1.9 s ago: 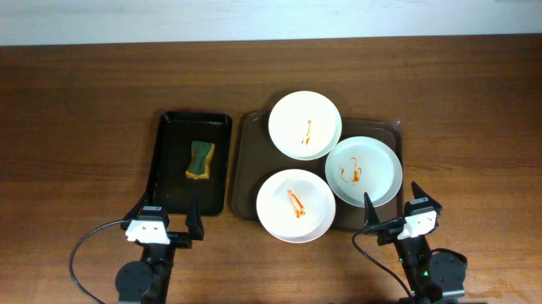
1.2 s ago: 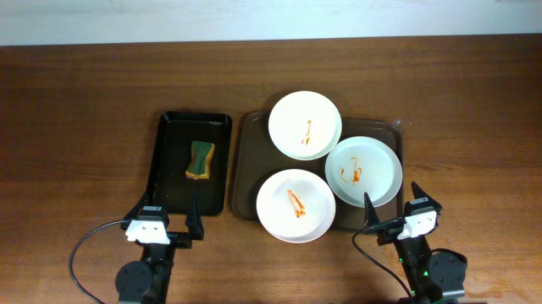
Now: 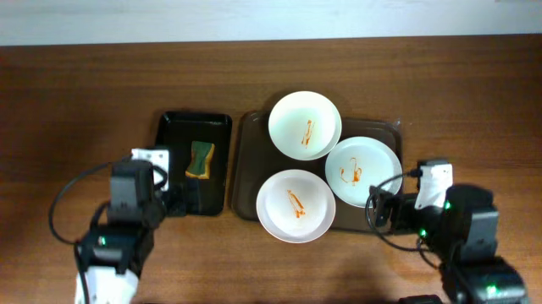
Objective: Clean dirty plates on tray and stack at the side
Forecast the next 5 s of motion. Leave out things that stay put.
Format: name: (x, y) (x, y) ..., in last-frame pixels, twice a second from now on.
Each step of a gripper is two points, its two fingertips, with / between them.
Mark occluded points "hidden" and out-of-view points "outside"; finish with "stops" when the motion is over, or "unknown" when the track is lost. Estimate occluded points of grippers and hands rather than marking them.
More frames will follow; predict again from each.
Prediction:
green and yellow sponge: (200, 160) (200, 160) (201, 160) (202, 161) (201, 160) (199, 157) (199, 157) (198, 126) (195, 100) (213, 154) (239, 143)
pinkish white plate: (296, 206) (296, 206) (296, 206) (296, 206) (296, 206) (296, 206) (290, 204) (286, 201) stops
robot's left gripper: (151, 182)/(196, 181) (164, 151)/(205, 150) (193, 161)/(214, 161) (197, 157)/(209, 157) (203, 160)/(203, 160) (198, 155)/(198, 155) (199, 155)/(199, 155) (197, 124)/(197, 124) (190, 88)/(190, 88) (214, 161)/(214, 161) (227, 155)/(227, 155)
robot's right gripper: (373, 187)/(416, 184) (339, 200)/(367, 203) (328, 209)/(345, 212) (328, 209)/(345, 212) (328, 210)/(345, 213) (331, 212)/(343, 214) (326, 214)/(329, 214) (324, 202)/(324, 202) stops

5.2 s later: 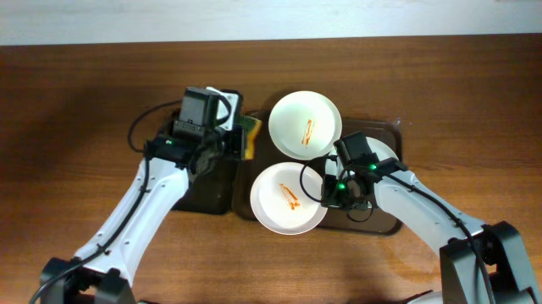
green and yellow sponge: (249, 139) (301, 197) (297, 203) (282, 189) (263, 179) (244, 171) (222, 165) (206, 164) stops
pinkish white plate: (289, 198) (289, 198) (289, 195) (278, 184) (276, 182) (279, 185) (291, 180) (300, 164) (313, 149) (371, 137) (467, 171)
robot's left gripper: (246, 137)/(246, 137) (301, 195)/(301, 195) (296, 202)/(296, 202) (273, 184)/(273, 184) (272, 183)/(272, 183) (246, 165)/(246, 165) (223, 164)/(223, 164) (201, 160)/(201, 160) (203, 160)/(203, 160) stops
robot's right gripper: (327, 200)/(327, 200) (327, 200)/(327, 200) (327, 201)/(327, 201) (309, 185)/(322, 186) (309, 190)/(312, 191) (312, 194)/(315, 196) (315, 195)/(315, 195) (351, 166)/(352, 166) (338, 148)/(338, 148) (415, 147)/(415, 147) (496, 185)/(500, 192)

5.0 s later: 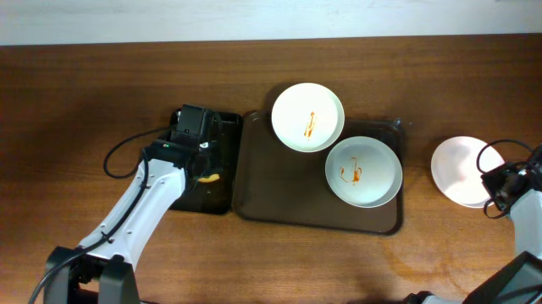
green and yellow sponge: (207, 164) (208, 164) (210, 163) (225, 158) (260, 157) (292, 180) (303, 188) (274, 169) (262, 158) (279, 171) (239, 162)
pale blue plate: (363, 171) (360, 171) (345, 167) (337, 166) (331, 168) (315, 180) (304, 187) stops
cream white plate: (307, 117) (305, 118) (289, 118) (282, 118) (279, 117) stops
large brown tray: (318, 172) (315, 172) (301, 168) (294, 168) stops
small black tray: (198, 161) (195, 161) (180, 161) (173, 161) stops
robot's left gripper: (206, 161)/(206, 161) (206, 162)/(206, 162) (207, 162)/(207, 162) (222, 155)/(222, 155) (251, 150)/(251, 150) (302, 185)/(302, 185) (300, 198)/(300, 198) (263, 151)/(263, 151) (273, 160)/(273, 160) (276, 167)/(276, 167) (227, 154)/(227, 154)
robot's right gripper: (496, 185)/(500, 192) (416, 173)/(416, 173) (382, 162)/(382, 162) (379, 166)/(387, 168) (353, 191)/(353, 191) (339, 195)/(339, 196) (339, 196)/(339, 196) (338, 196)/(338, 197) (338, 192)/(338, 192) (338, 194)/(338, 194) (338, 192)/(342, 193)

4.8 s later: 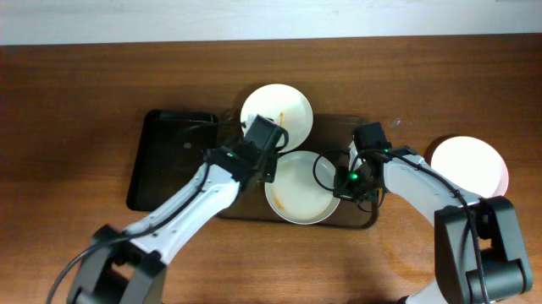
green and yellow sponge: (262, 165) (206, 158) (206, 158) (206, 158) (206, 159) (206, 160) (206, 162) (206, 162) (206, 162) (212, 162) (229, 161)
pinkish white plate: (471, 172) (471, 172) (471, 172) (471, 172) (470, 172) (461, 172) (448, 172) (443, 171) stops
pale blue plate: (302, 187) (307, 187) (351, 152) (374, 142) (445, 164) (464, 172) (448, 171) (443, 171) stops
cream white plate: (277, 118) (277, 118) (277, 118) (277, 118) (277, 118) (277, 118) (277, 118) (277, 118) (277, 118) (277, 129) (276, 156)
robot's left gripper: (258, 160)/(258, 160) (201, 155)/(201, 155) (200, 155)/(200, 155) (200, 155)/(200, 155) (200, 158)/(200, 158) (201, 158)/(201, 158) (201, 160)/(201, 160) (200, 160)/(200, 160) (201, 160)/(201, 160) (202, 160)/(202, 160) (207, 161)/(207, 161)
robot's right gripper: (338, 195)/(339, 195) (341, 191)/(341, 192) (389, 149)/(389, 149) (412, 148)/(413, 148) (518, 190)/(518, 190) (492, 173)/(492, 173) (414, 167)/(415, 168) (350, 131)/(364, 131) (321, 103)/(342, 103) (307, 124)/(311, 124) (315, 150)/(315, 150)

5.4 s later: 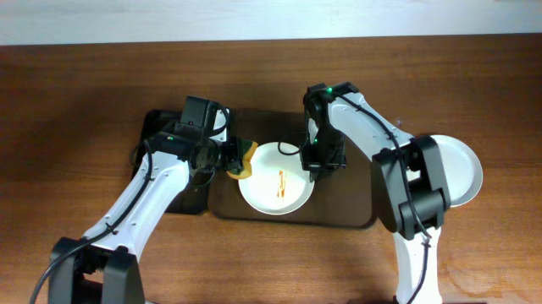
green and yellow sponge: (242, 160) (250, 161) (285, 177) (295, 182) (272, 170) (273, 178) (285, 187) (278, 184) (236, 172) (205, 170) (197, 174)
cream white plate: (276, 178) (280, 179) (280, 177) (280, 177) (280, 177) (281, 178) (282, 178) (282, 179) (283, 180) (286, 175) (309, 170)
robot's left gripper: (241, 157)/(241, 157) (249, 159)/(249, 159) (283, 177)/(283, 177) (296, 181)/(296, 181) (265, 175)/(265, 175) (272, 177)/(272, 177) (290, 183)/(290, 183) (279, 183)/(279, 183) (242, 154)/(242, 154) (191, 167)/(191, 167) (185, 172)/(185, 172)
robot's right gripper: (312, 181)/(313, 181) (315, 184)/(315, 184) (314, 184)/(314, 184) (314, 184)/(314, 184) (316, 187)/(316, 187) (316, 187)/(316, 188) (317, 188)/(317, 188) (317, 188)/(317, 188) (318, 189)/(318, 189) (316, 181)/(319, 182) (357, 158)/(357, 158)

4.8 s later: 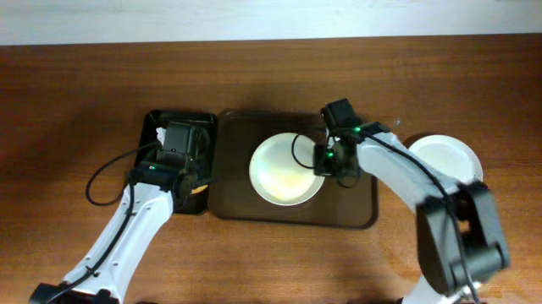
green and yellow sponge: (197, 175) (196, 174) (196, 174) (196, 174) (196, 170) (184, 160) (181, 161) (181, 166) (185, 171) (189, 168) (192, 166)
cream white plate: (287, 169) (341, 171) (341, 168) (358, 153) (345, 128) (414, 135) (436, 149) (440, 162) (443, 170) stops
robot's left gripper: (190, 172)/(190, 172) (185, 172)/(185, 172) (185, 173)/(185, 173) (185, 174)/(185, 174) (186, 164)/(186, 164) (180, 160)/(180, 160) (187, 158)/(187, 158) (199, 159)/(199, 159) (183, 170)/(183, 170) (185, 170)/(185, 170) (190, 166)/(190, 166)
robot's right gripper: (324, 169)/(324, 169) (377, 166)/(377, 166) (377, 167)/(378, 167) (396, 150)/(396, 150) (374, 125)/(374, 125) (459, 152)/(459, 152) (479, 166)/(488, 174) (425, 163)/(436, 169) (419, 162)/(430, 167) stops

